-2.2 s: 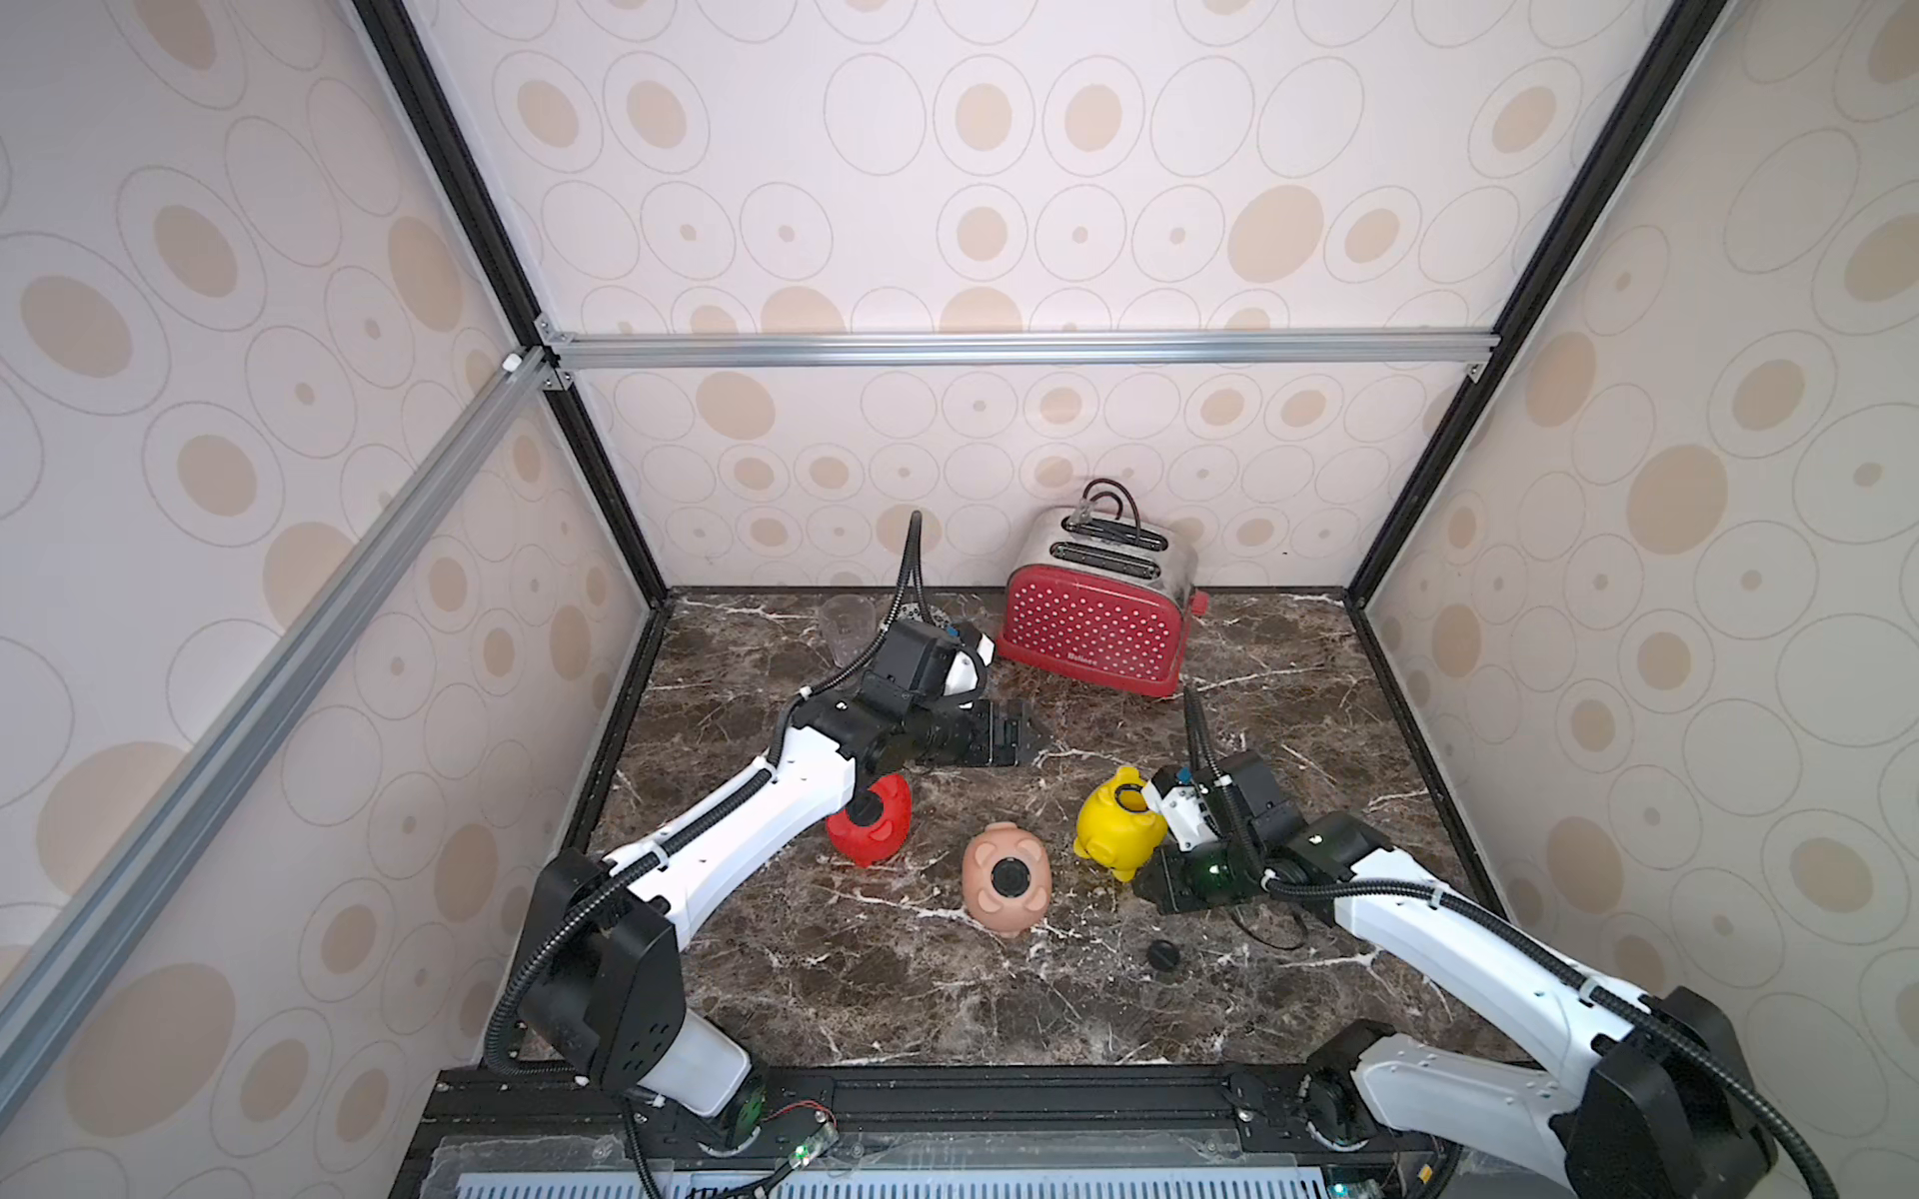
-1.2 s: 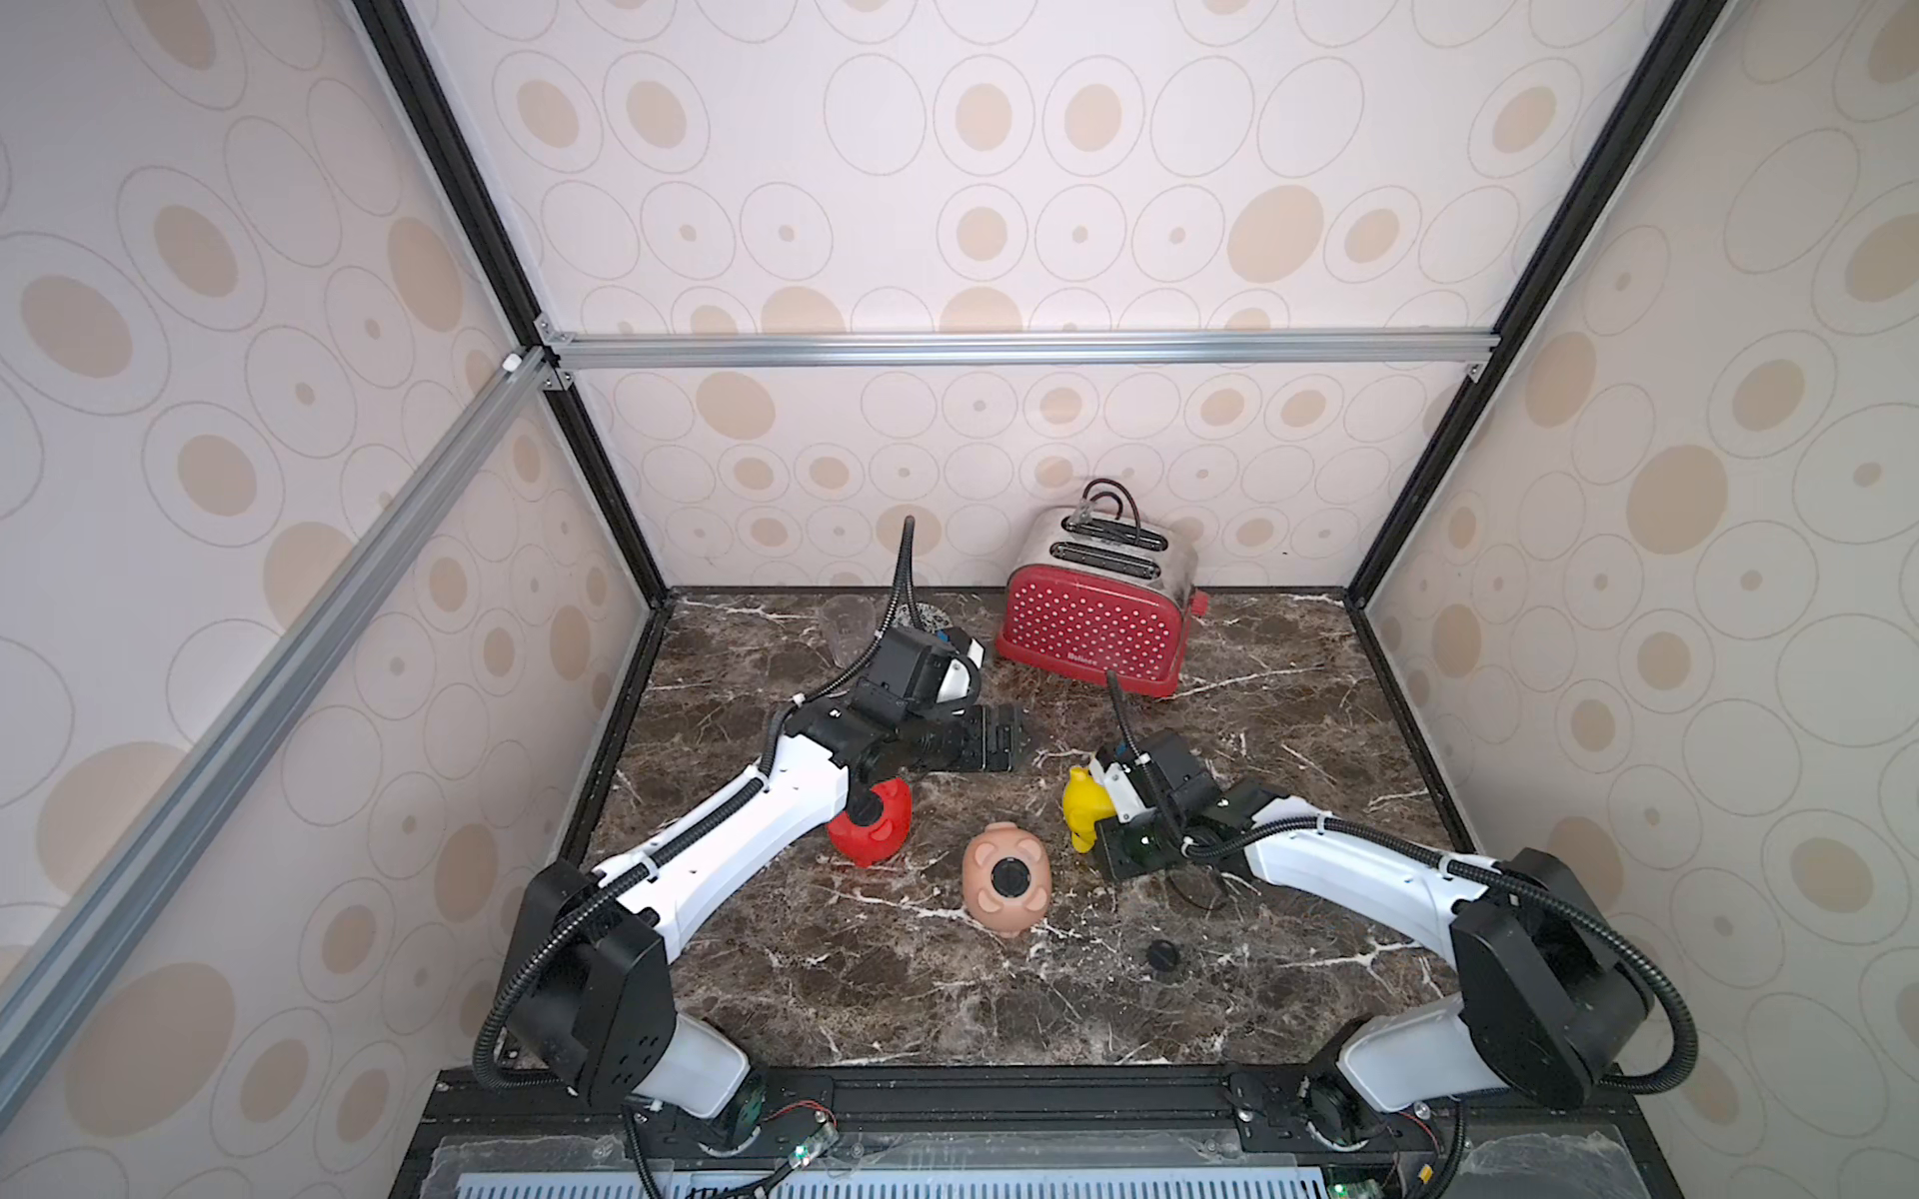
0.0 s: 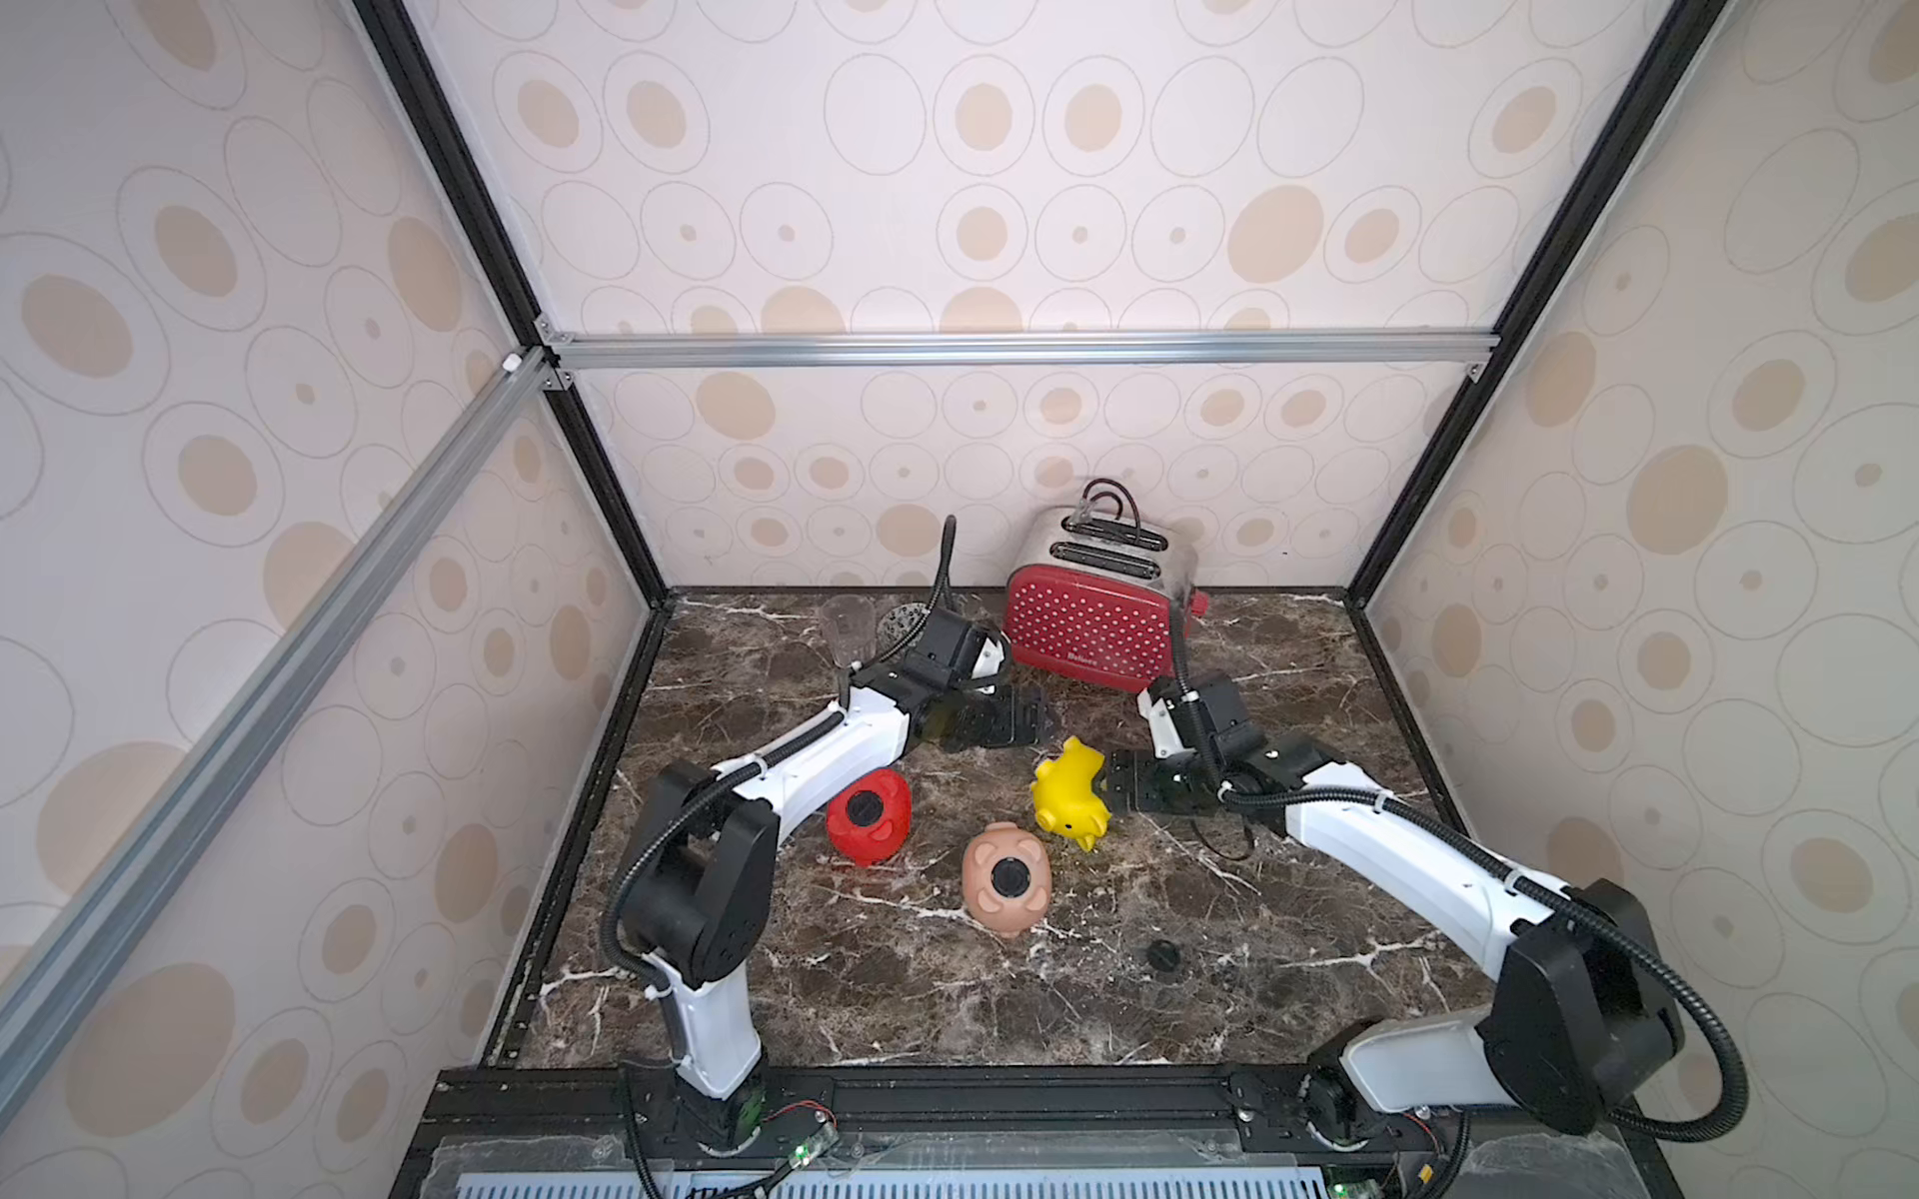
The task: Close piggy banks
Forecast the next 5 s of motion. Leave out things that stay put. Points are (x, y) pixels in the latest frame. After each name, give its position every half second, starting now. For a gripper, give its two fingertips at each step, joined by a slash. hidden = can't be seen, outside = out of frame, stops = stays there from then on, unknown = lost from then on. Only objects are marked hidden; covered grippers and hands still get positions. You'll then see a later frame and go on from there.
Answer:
robot's left gripper: (998, 733)/(1056, 724) (1026, 744)/(1072, 731) (1049, 750)/(1088, 736) (1068, 757)/(1106, 743) (1091, 757)/(1128, 742) (1118, 765)/(1158, 749) (1117, 765)/(1163, 752) (1103, 741)/(1152, 732) (1046, 717)/(1096, 706) (1019, 721)/(1070, 710) (1016, 729)/(1067, 717)
robot's right gripper: (1096, 784)/(1153, 788) (1107, 781)/(1151, 800) (1120, 798)/(1159, 822) (1126, 811)/(1163, 834) (1122, 824)/(1156, 847) (1130, 812)/(1161, 838) (1140, 811)/(1170, 836) (1158, 822)/(1188, 843) (1108, 849)/(1156, 866) (1077, 834)/(1132, 842) (1081, 840)/(1140, 844)

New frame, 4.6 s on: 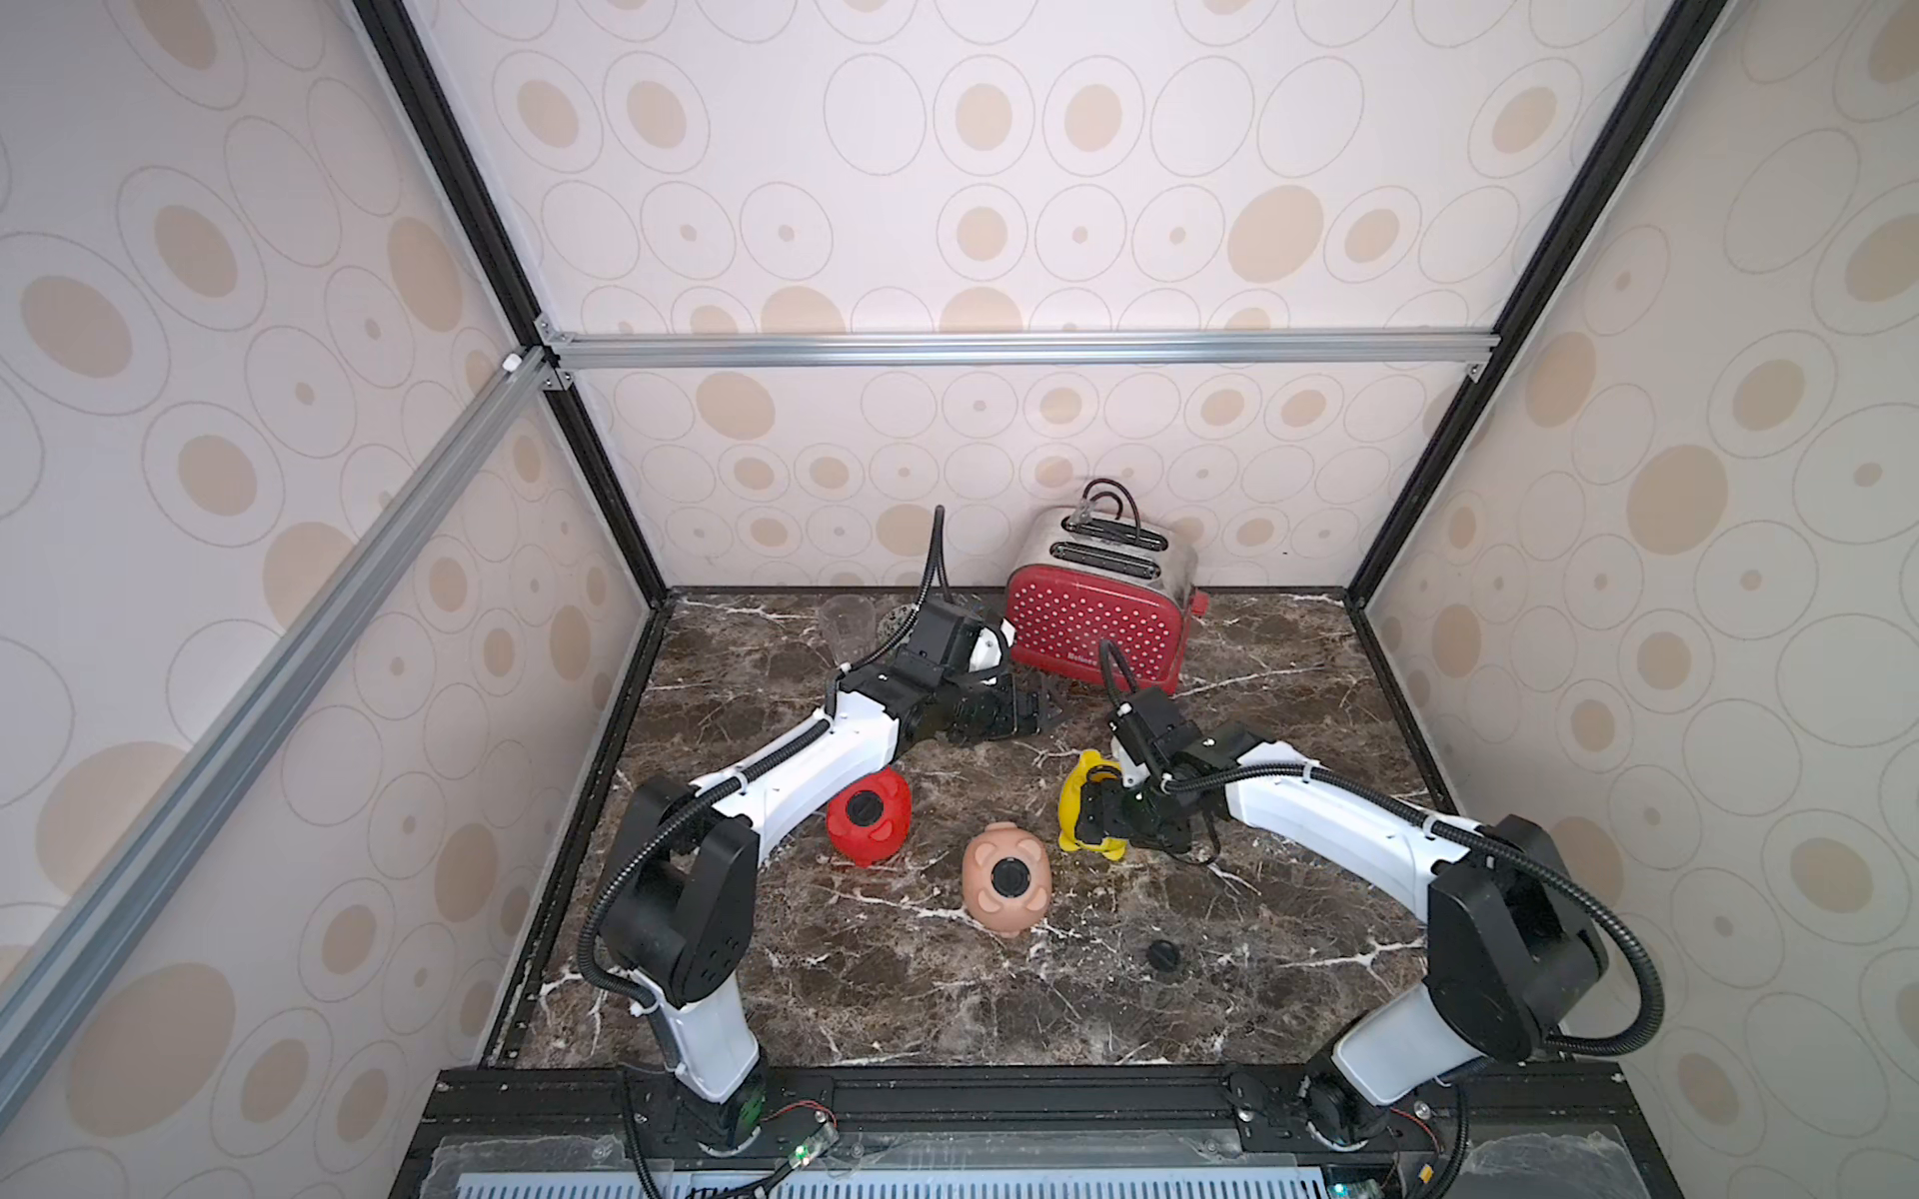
robot's left gripper: (1018, 725)/(1069, 713) (1016, 729)/(1067, 718) (1015, 732)/(1066, 721) (1014, 737)/(1065, 725) (1016, 740)/(1067, 728) (1033, 737)/(1081, 725) (1046, 741)/(1091, 728) (1065, 749)/(1110, 737) (1070, 762)/(1116, 749) stops
robot's right gripper: (1078, 832)/(1135, 840) (1084, 842)/(1144, 845) (1103, 845)/(1163, 846) (1131, 844)/(1191, 847) (1154, 833)/(1214, 840) (1164, 820)/(1223, 830) (1168, 802)/(1226, 813) (1169, 787)/(1224, 799) (1160, 779)/(1213, 792) (1149, 765)/(1200, 777) (1139, 756)/(1188, 768)

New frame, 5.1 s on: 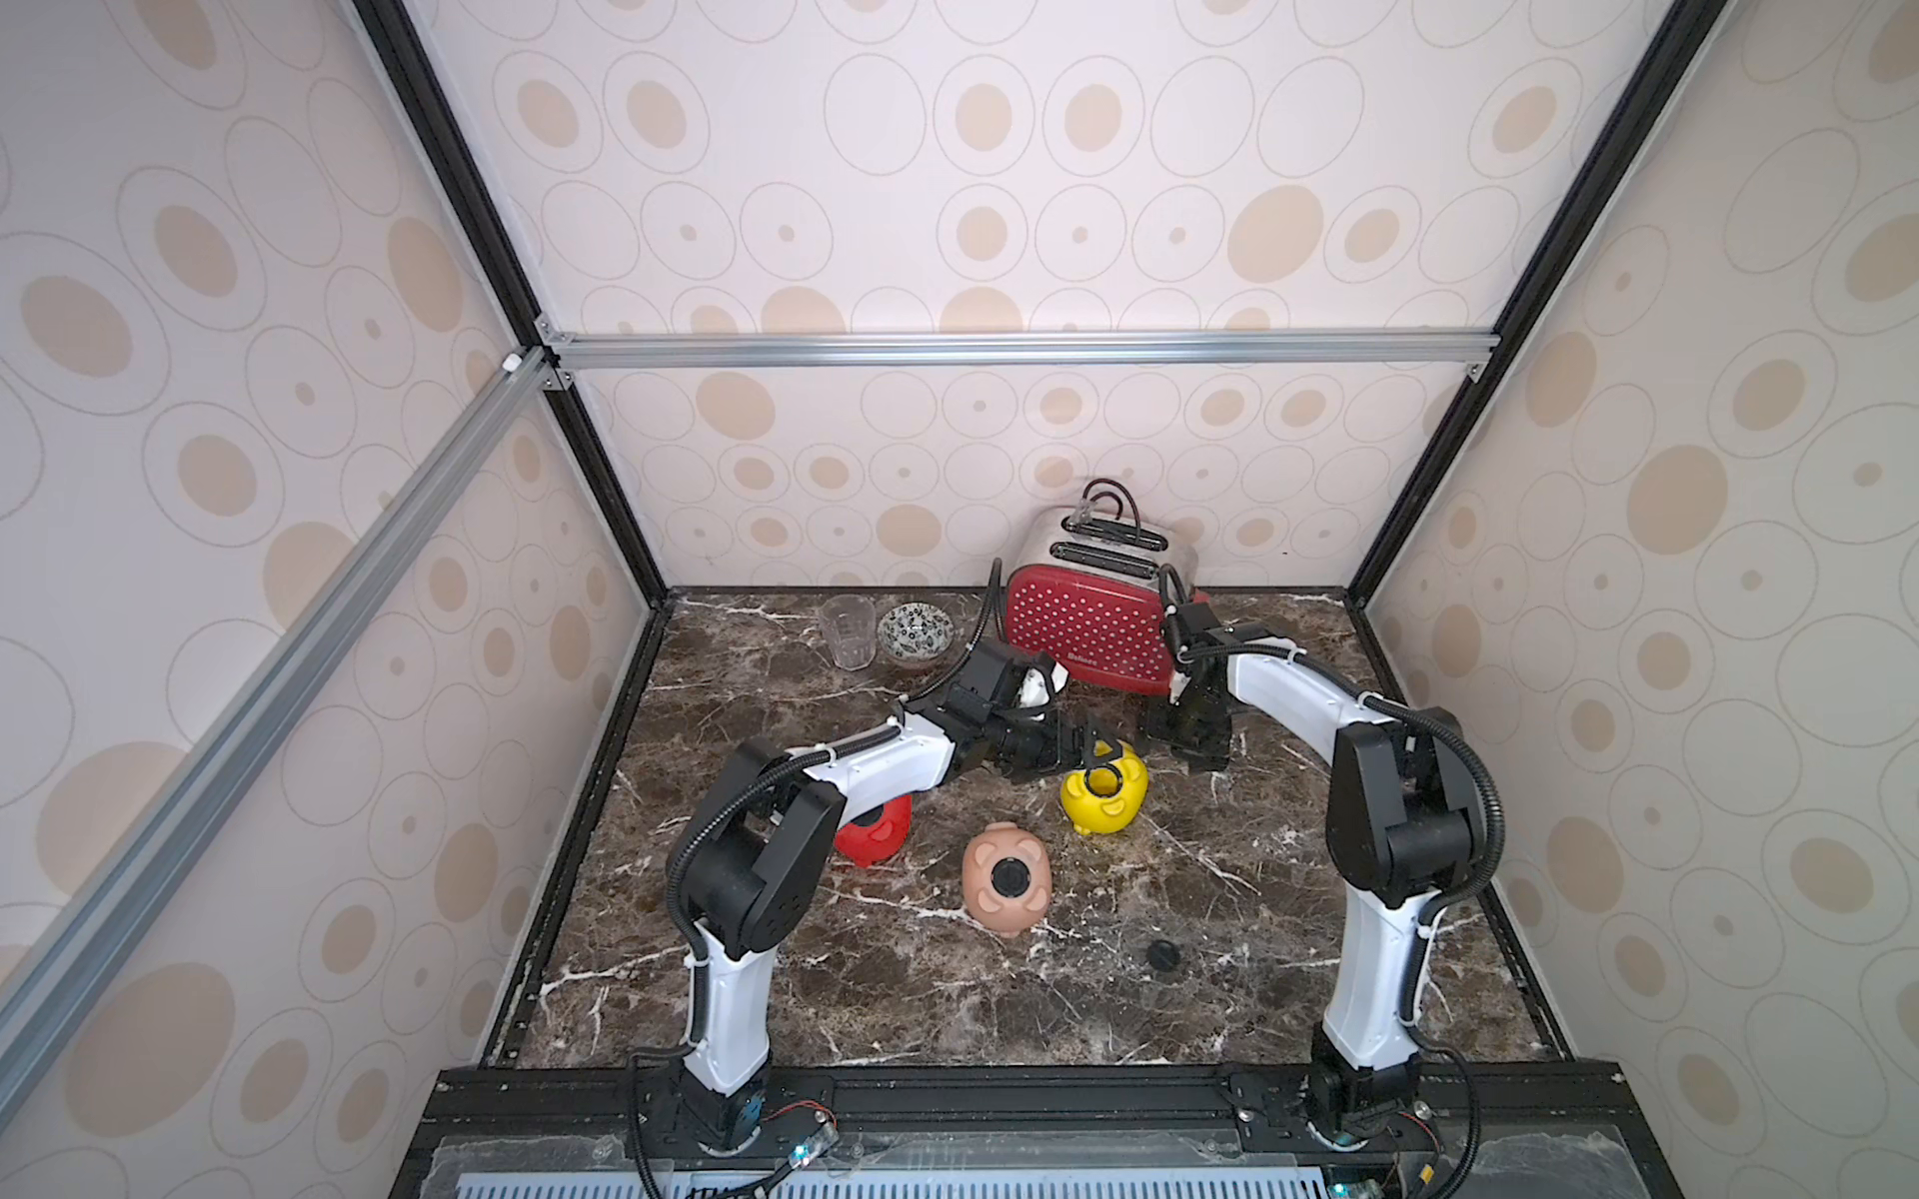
robot's left gripper: (1072, 768)/(1120, 753) (1063, 770)/(1114, 756) (1053, 778)/(1107, 764) (1051, 775)/(1104, 762) (1021, 751)/(1073, 739) (933, 730)/(995, 728) (860, 765)/(932, 772) (843, 784)/(918, 793) stops
robot's right gripper: (1137, 756)/(1186, 768) (1127, 754)/(1174, 768) (1119, 747)/(1164, 761) (1104, 737)/(1149, 751) (1153, 728)/(1204, 739) (1211, 819)/(1242, 824) (1168, 907)/(1191, 906) (1162, 949)/(1182, 947) (1157, 955)/(1171, 953) stops

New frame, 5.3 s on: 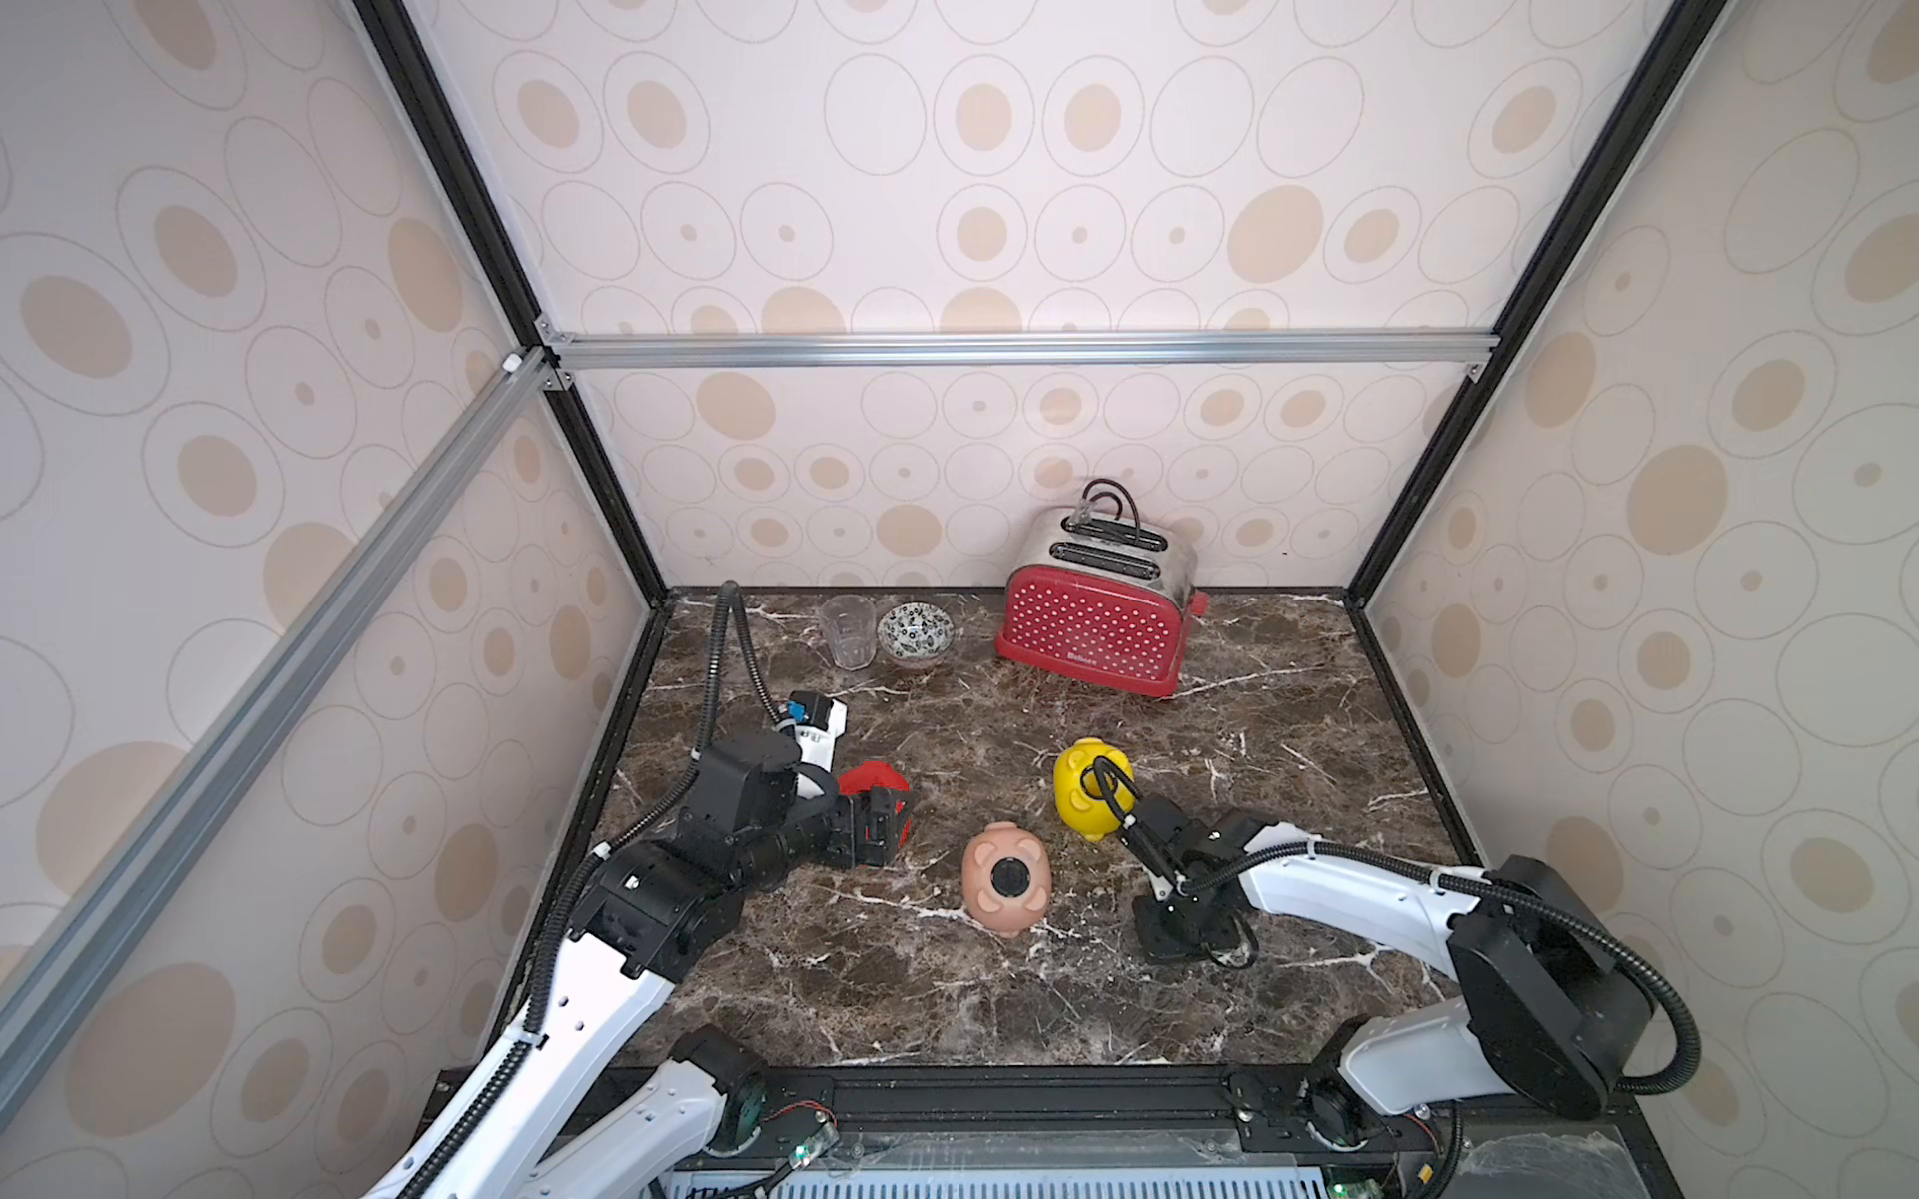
black round plug: (1157, 953) (1157, 948) (1153, 938) (1150, 930) (1148, 923) (1143, 906) (1132, 852) (1120, 798) (1103, 780) stops
robot's left gripper: (834, 790)/(911, 799) (834, 791)/(911, 800) (834, 792)/(910, 801) (834, 792)/(910, 801) (834, 792)/(910, 801) (872, 789)/(943, 794) (904, 776)/(970, 780) (916, 766)/(980, 769) (930, 767)/(992, 769) (951, 764)/(1011, 762) (961, 772)/(1019, 768)
robot's right gripper: (1163, 954)/(1163, 954) (1163, 950)/(1163, 950) (1169, 937)/(1169, 937) (1160, 932)/(1171, 932) (1163, 931)/(1163, 931) (1161, 905)/(1161, 905) (1162, 849)/(1162, 849) (1133, 795)/(1133, 795) (1114, 775)/(1114, 775) stops

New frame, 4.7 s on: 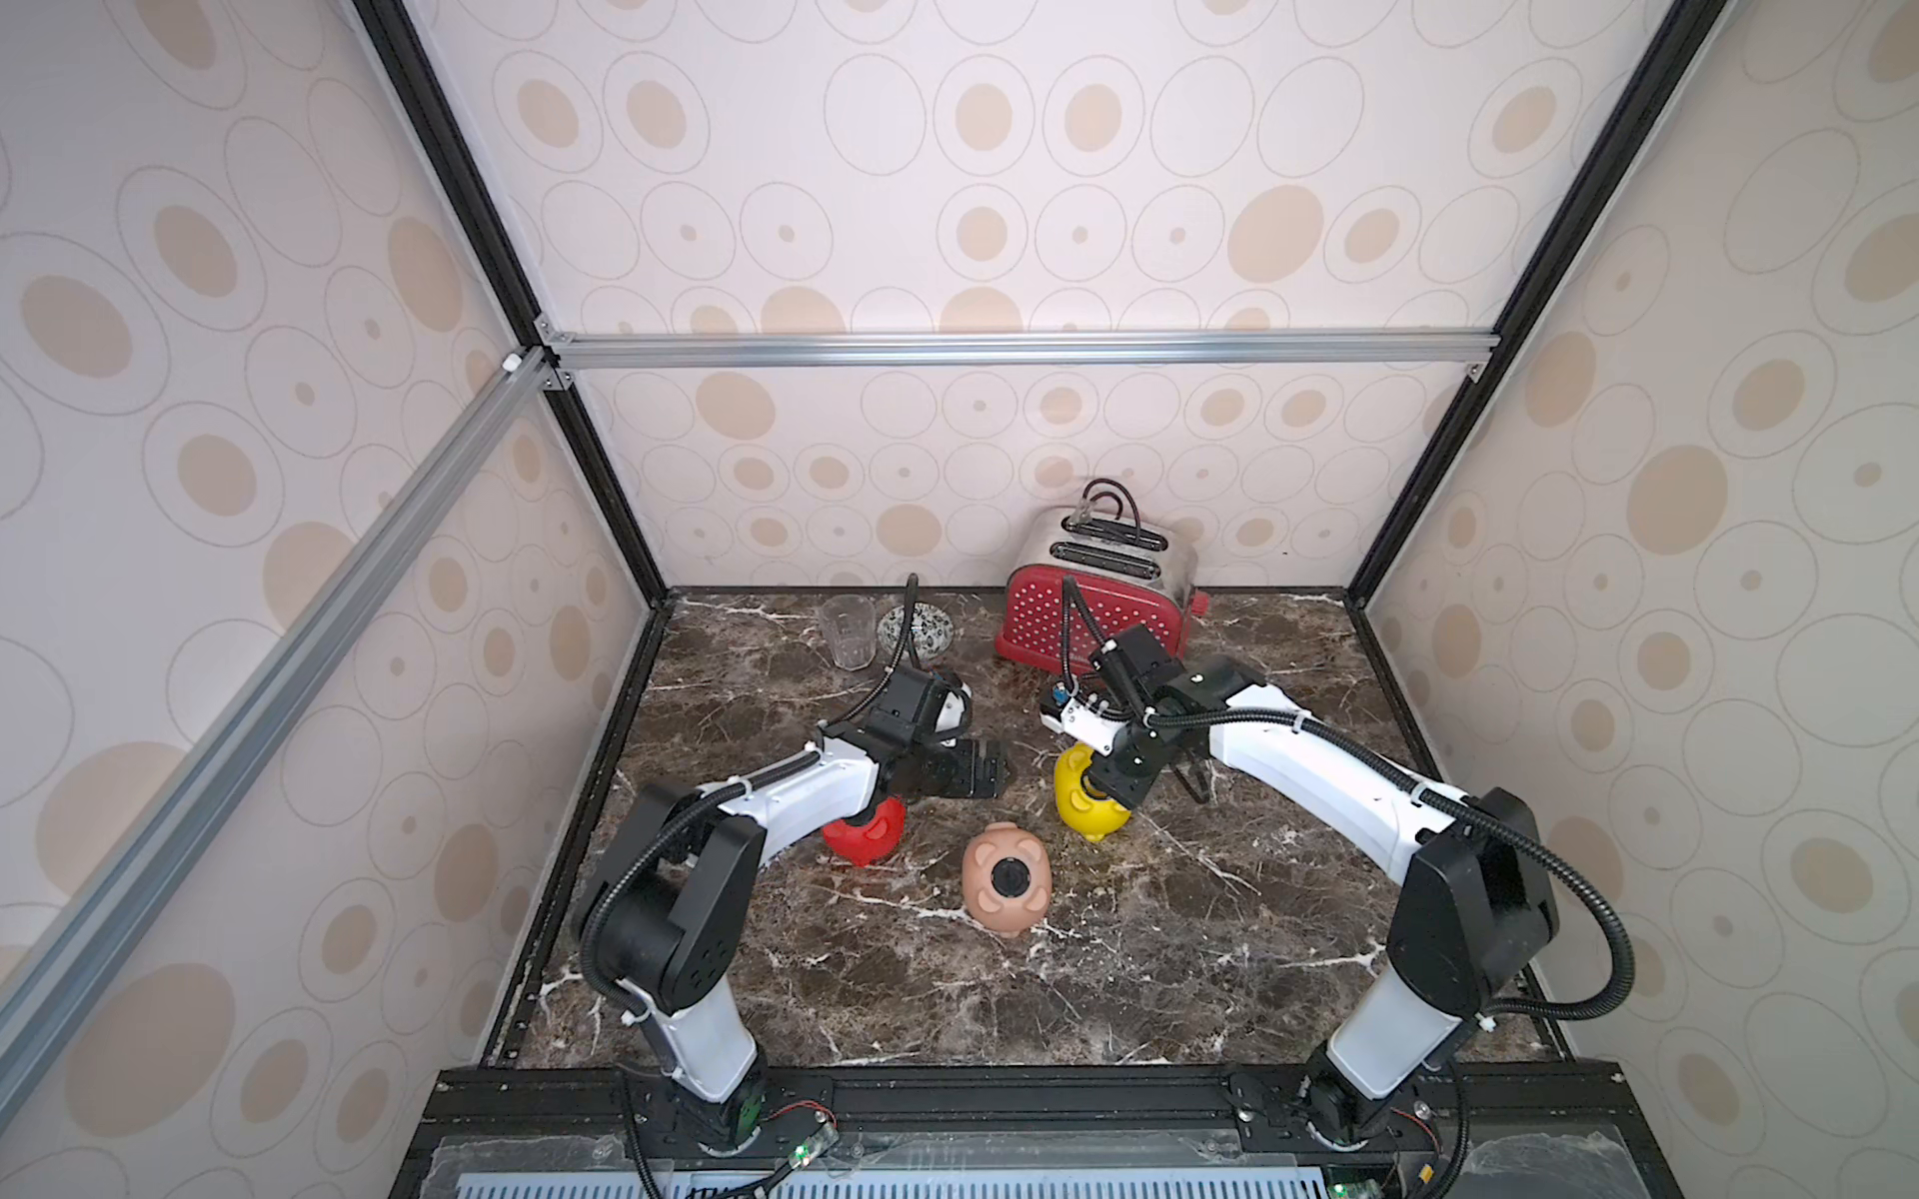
robot's left gripper: (954, 777)/(1013, 773) (964, 766)/(1023, 761) (969, 766)/(1026, 761) (1049, 706)/(1080, 696) (1041, 713)/(1077, 700) (1036, 726)/(1073, 712) (1047, 741)/(1080, 728) (1054, 763)/(1089, 750) stops

